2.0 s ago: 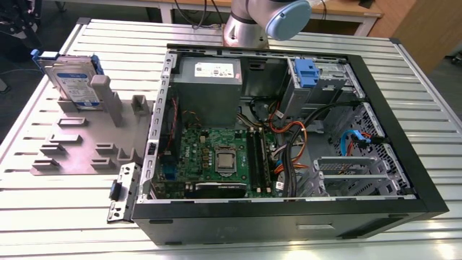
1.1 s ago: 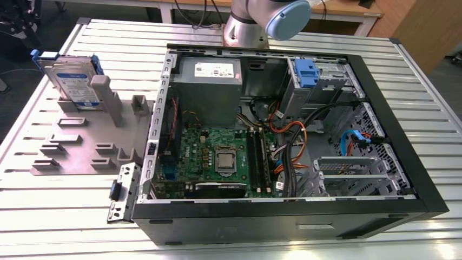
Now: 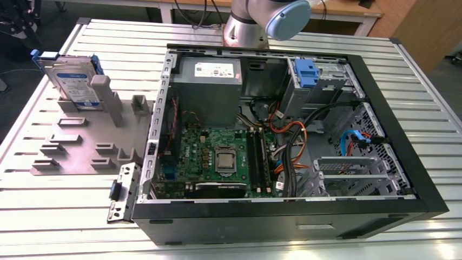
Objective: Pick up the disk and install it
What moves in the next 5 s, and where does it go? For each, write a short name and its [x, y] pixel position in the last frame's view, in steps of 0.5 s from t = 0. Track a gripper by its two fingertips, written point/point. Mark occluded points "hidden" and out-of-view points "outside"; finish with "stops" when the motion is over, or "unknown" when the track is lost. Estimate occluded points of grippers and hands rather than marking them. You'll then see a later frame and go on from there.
black robot gripper: [27, 47]/[39, 44] [27, 47]/[39, 44] [28, 48]/[39, 44] [29, 49]/[40, 44] [30, 51]/[41, 45] [30, 52]/[42, 45] [31, 53]/[43, 45] [32, 53]/[43, 45] [33, 54]/[44, 45] stops

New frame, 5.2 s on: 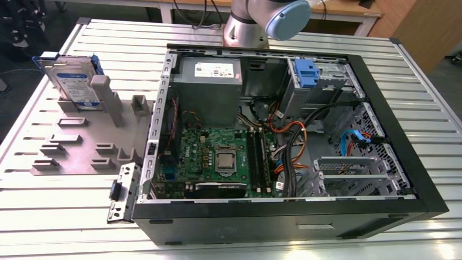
black robot gripper: [35, 57]/[46, 46] [35, 58]/[47, 46] [35, 58]/[47, 47] [36, 59]/[48, 47] [36, 59]/[48, 48] [36, 60]/[49, 48] [37, 60]/[51, 48] [37, 62]/[52, 49] [40, 64]/[54, 50] [42, 65]/[56, 51] [44, 67]/[58, 52]

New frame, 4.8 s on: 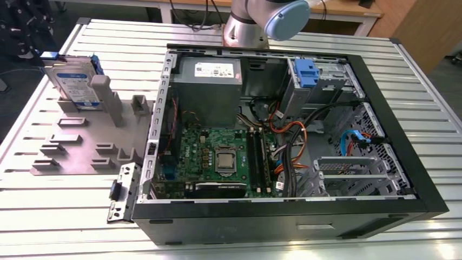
black robot gripper: [43, 66]/[57, 52] [45, 68]/[58, 53] [46, 69]/[60, 54] [47, 70]/[61, 55] [48, 71]/[61, 56] [49, 72]/[62, 56] [52, 73]/[64, 57] [52, 74]/[65, 57] stops

